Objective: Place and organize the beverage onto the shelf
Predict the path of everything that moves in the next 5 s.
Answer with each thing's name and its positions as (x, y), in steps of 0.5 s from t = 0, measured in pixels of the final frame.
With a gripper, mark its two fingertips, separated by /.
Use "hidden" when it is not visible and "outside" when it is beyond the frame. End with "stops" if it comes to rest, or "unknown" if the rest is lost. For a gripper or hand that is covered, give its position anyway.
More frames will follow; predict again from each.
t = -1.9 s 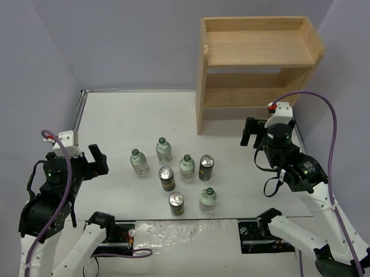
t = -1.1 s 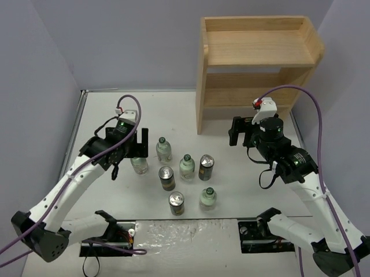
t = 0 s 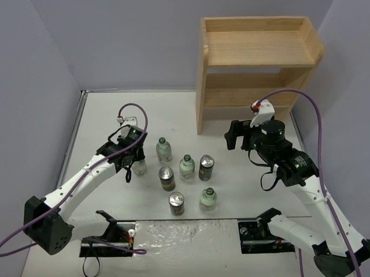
clear glass bottle with green cap: (138, 163) (128, 156) (126, 148) (134, 150) (137, 148) (139, 154) (182, 122) (249, 70) (249, 41) (243, 27) (233, 23)
left gripper: (131, 149)/(139, 150) (119, 139)/(128, 140) (115, 136)/(124, 137) (124, 140)/(134, 140) (128, 137)/(138, 138) (115, 119)/(143, 123) (87, 107)/(118, 105) (90, 129)/(123, 126) (97, 138)/(129, 138) (101, 141)/(132, 144) (101, 141)/(132, 144)
right gripper: (230, 149)/(243, 149) (194, 147)/(209, 134) (149, 171)/(159, 149) (136, 169)/(146, 146) (135, 165)/(147, 144) (136, 168)/(147, 148) (173, 132)/(189, 119) (233, 85)/(253, 81) (237, 53)/(256, 50) (233, 36)/(252, 33) (223, 32)/(241, 27)

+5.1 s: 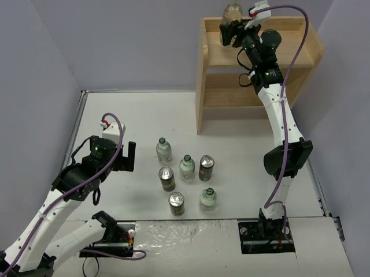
clear glass bottle with green cap: (164, 150) (164, 150) (164, 150) (164, 150) (164, 150) (164, 150) (163, 149) (158, 137) (152, 131) (151, 129) (151, 128)
left gripper: (101, 141)/(132, 144) (99, 141)/(131, 143) (99, 141)/(131, 143) (104, 138)/(135, 140) (136, 128)/(164, 132) (153, 128)/(173, 132) (159, 137)/(167, 139) (152, 123)/(161, 124) (145, 116)/(155, 117) (144, 113)/(155, 115) (146, 112)/(156, 114)
right gripper: (221, 31)/(240, 27) (215, 29)/(233, 24) (212, 41)/(232, 38) (226, 58)/(244, 58) (230, 92)/(252, 87) (225, 116)/(245, 109) (218, 125)/(238, 117) (176, 154)/(190, 136) (149, 150)/(163, 129) (141, 146)/(156, 125) (142, 145)/(157, 126)

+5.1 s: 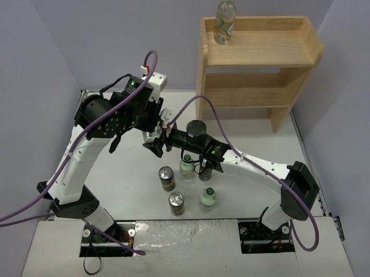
clear glass bottle with green cap: (151, 128) (153, 130) (184, 108) (250, 54) (275, 27) (266, 25) (263, 22) (268, 21) stops
left gripper: (146, 111)/(157, 114) (137, 97)/(164, 103) (114, 85)/(146, 84) (94, 98)/(127, 94) (99, 122)/(133, 122) (98, 127)/(132, 128) (98, 130)/(131, 132) (97, 131)/(130, 132) (98, 131)/(131, 132) (99, 131)/(132, 132) (138, 119)/(168, 123)
right gripper: (143, 145)/(157, 126) (144, 148)/(160, 131) (173, 123)/(190, 110) (234, 67)/(255, 62) (258, 39)/(279, 36) (251, 37)/(272, 33) (248, 33)/(270, 29) (253, 31)/(274, 27) (253, 36)/(275, 34) (258, 45)/(279, 44) (245, 77)/(267, 69)

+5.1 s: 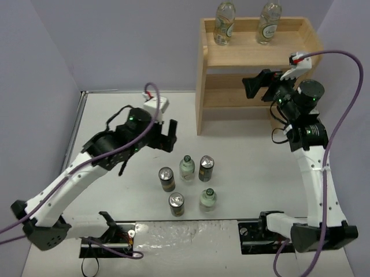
clear glass bottle with green cap: (187, 167) (186, 167) (186, 167) (182, 158) (183, 136) (181, 136) (192, 123) (231, 90) (271, 42) (285, 35) (277, 31)
left gripper: (143, 117)/(173, 122) (183, 140)/(201, 147) (182, 154)/(190, 157) (179, 144)/(187, 147) (178, 117)/(188, 121) (177, 117)/(187, 121) (153, 111)/(170, 114) (80, 101)/(115, 97) (119, 128)/(150, 136) (110, 134)/(141, 138) (111, 135)/(141, 140)
right gripper: (243, 81)/(265, 73) (244, 112)/(268, 106) (244, 119)/(268, 114) (217, 134)/(233, 123) (180, 149)/(194, 130) (172, 147)/(187, 128) (181, 134)/(198, 120) (217, 97)/(237, 92) (255, 49)/(276, 46) (270, 42)/(291, 39) (263, 38)/(284, 35)

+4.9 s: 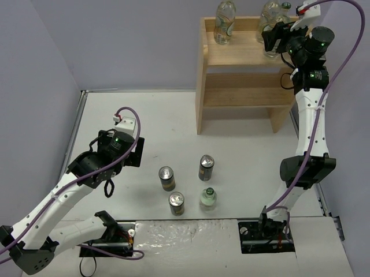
clear glass bottle with green cap: (208, 199) (208, 199) (208, 199) (208, 199) (208, 199) (208, 199) (207, 198) hidden hidden (165, 109) (161, 124)
left gripper: (110, 135)/(141, 140) (111, 135)/(142, 140) (112, 135)/(142, 140) (116, 130)/(146, 135) (141, 137)/(169, 146) (199, 169)/(222, 192) (205, 187)/(212, 193) (202, 178)/(209, 184) (187, 161)/(194, 167) (159, 100)/(170, 102) (158, 105)/(169, 107)
right gripper: (263, 38)/(284, 35) (262, 39)/(284, 36) (261, 41)/(286, 40) (261, 54)/(284, 49) (261, 76)/(283, 68) (259, 109)/(284, 104) (255, 114)/(280, 107) (246, 120)/(268, 112) (236, 129)/(255, 112) (186, 136)/(201, 115) (163, 140)/(176, 118)

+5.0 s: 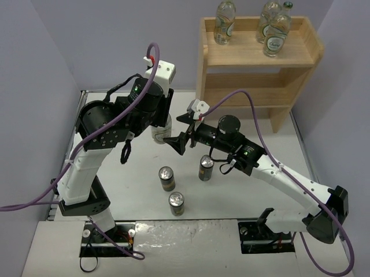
clear glass bottle with green cap: (161, 123) (164, 126) (162, 126) (162, 127) (164, 128) (201, 96) (244, 42) (235, 39) (229, 33) (227, 29) (227, 30)
left gripper: (157, 104)/(168, 107) (159, 106)/(170, 109) (158, 106)/(169, 109) (147, 98)/(163, 99) (119, 78)/(148, 74) (75, 81)/(110, 73) (102, 117)/(135, 118) (104, 128)/(136, 131) (104, 131)/(136, 133) stops
right gripper: (164, 140)/(177, 118) (157, 139)/(171, 118) (155, 139)/(169, 119) (155, 140)/(169, 119) (157, 140)/(172, 120) (190, 107)/(208, 97) (230, 53)/(251, 46) (222, 49)/(242, 41) (217, 44)/(236, 35) (215, 39)/(234, 31) (213, 51)/(236, 43)

